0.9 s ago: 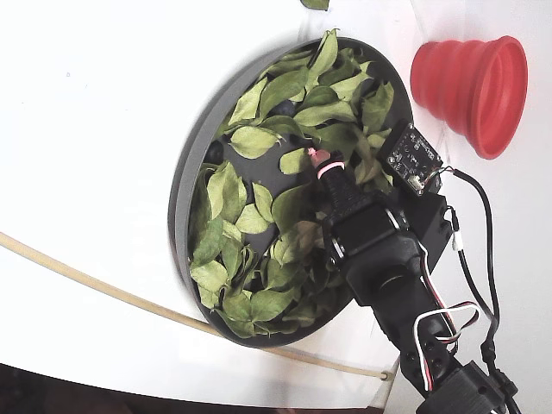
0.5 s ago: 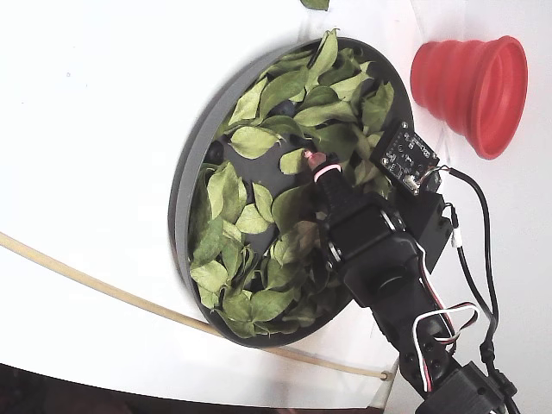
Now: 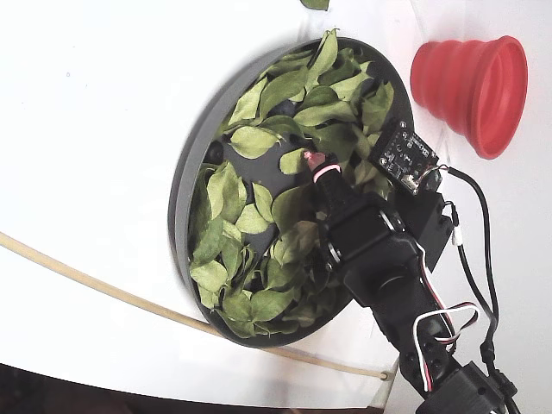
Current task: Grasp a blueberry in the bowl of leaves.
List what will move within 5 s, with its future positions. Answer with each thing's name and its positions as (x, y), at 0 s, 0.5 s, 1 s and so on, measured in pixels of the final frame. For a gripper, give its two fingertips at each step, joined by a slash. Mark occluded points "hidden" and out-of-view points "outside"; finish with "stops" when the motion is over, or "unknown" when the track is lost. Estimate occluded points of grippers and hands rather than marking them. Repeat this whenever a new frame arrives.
gripper: (333, 177)/(326, 167) (332, 183)/(324, 173) (345, 191)/(337, 182) (337, 207)/(328, 198) (339, 211)/(332, 202) (335, 210)/(328, 199) (329, 210)/(321, 197) (324, 208)/(319, 200) (317, 212)/(315, 209) (319, 214)/(318, 212) (330, 211)/(328, 209)

